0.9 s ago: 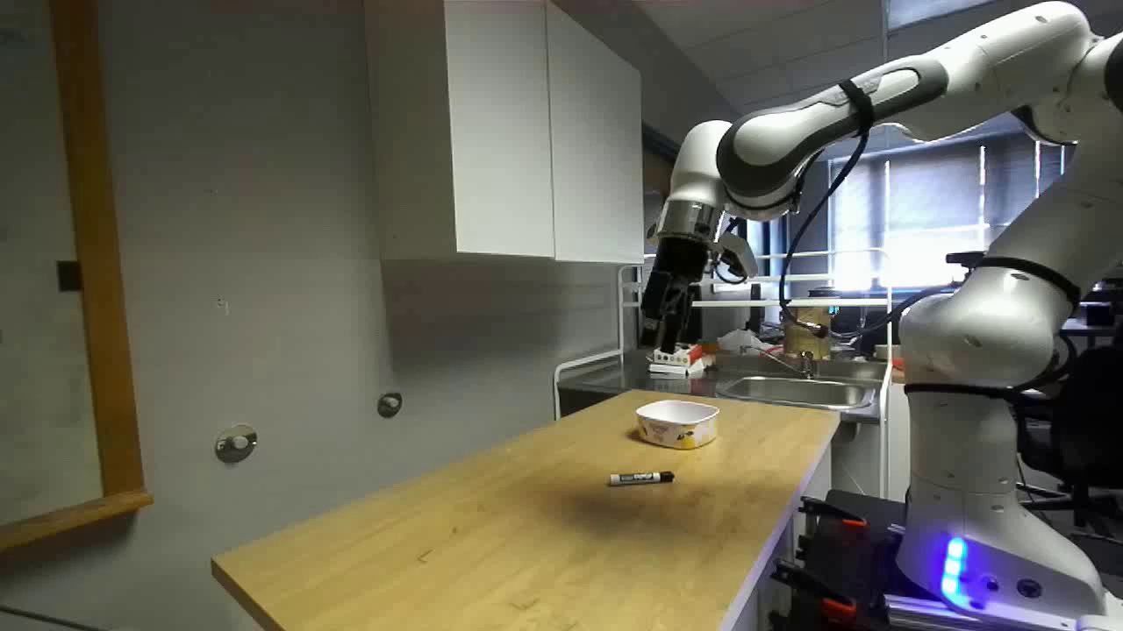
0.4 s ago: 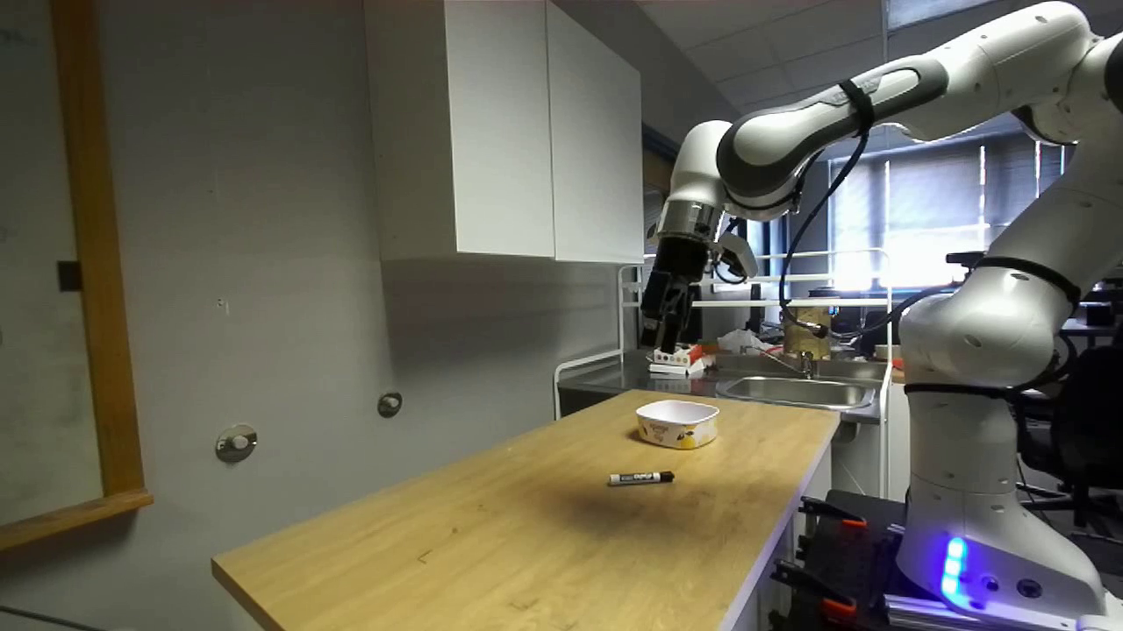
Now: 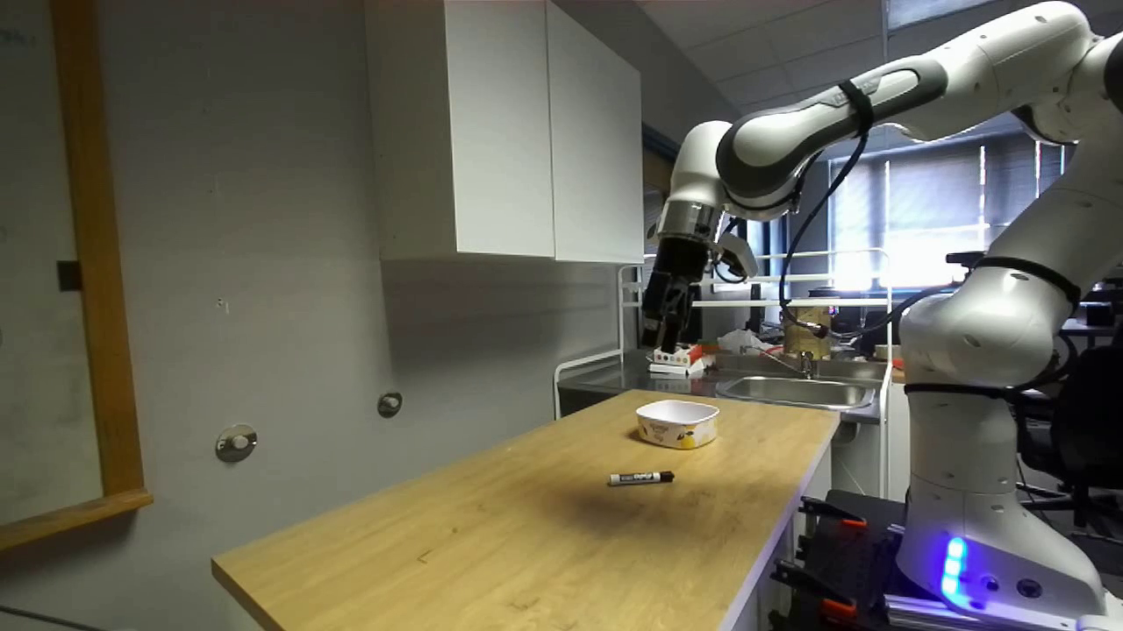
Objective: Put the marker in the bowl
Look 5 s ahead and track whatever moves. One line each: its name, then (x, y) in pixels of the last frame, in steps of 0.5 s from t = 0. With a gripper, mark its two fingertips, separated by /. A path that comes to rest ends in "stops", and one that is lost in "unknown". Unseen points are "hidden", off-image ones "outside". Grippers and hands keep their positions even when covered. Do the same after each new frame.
black and white marker: (640, 478) (640, 478) (640, 478) (640, 478) (640, 478) (640, 478) (639, 477) (635, 472) (630, 424) (642, 387) (666, 360)
gripper: (665, 349)/(648, 344) (677, 353)/(663, 353) (672, 384)/(671, 387) (647, 433)/(648, 440) (631, 460)/(629, 470) (630, 470)/(629, 480) (629, 477)/(629, 481) (624, 468)/(623, 472) (608, 413)/(604, 416) (629, 370)/(622, 372) (661, 344)/(653, 344)

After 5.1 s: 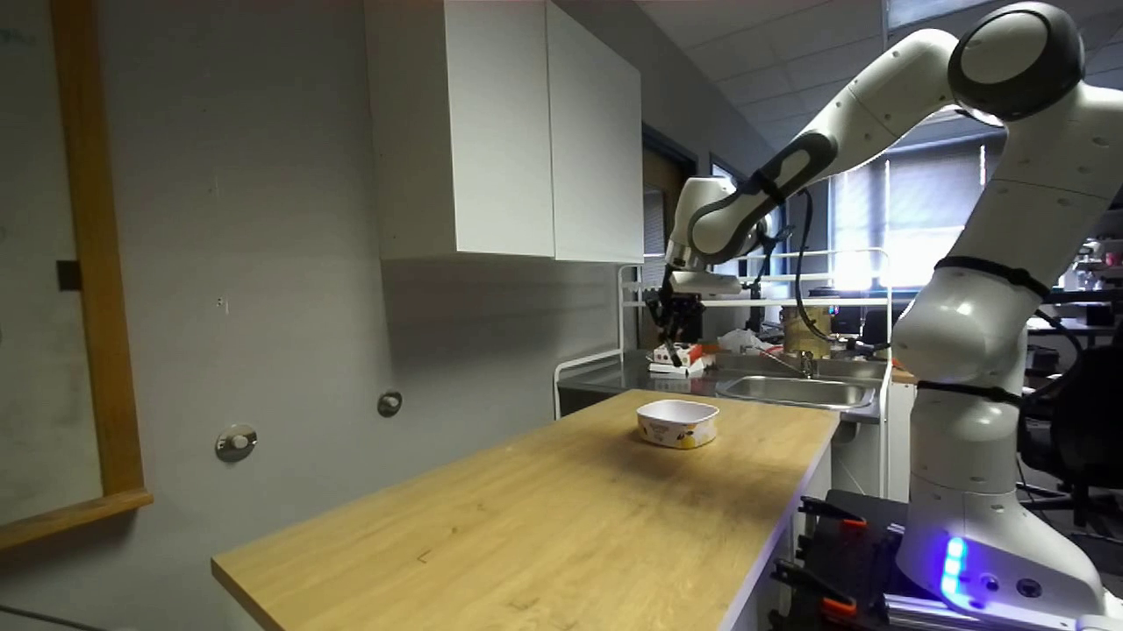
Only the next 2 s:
black and white marker: (672, 352) (694, 339) (692, 356) (685, 381) (676, 392)
gripper: (670, 339)/(662, 339) (700, 330)/(692, 329) (707, 341)/(699, 342) (688, 362)/(680, 363) (677, 375)/(669, 376)

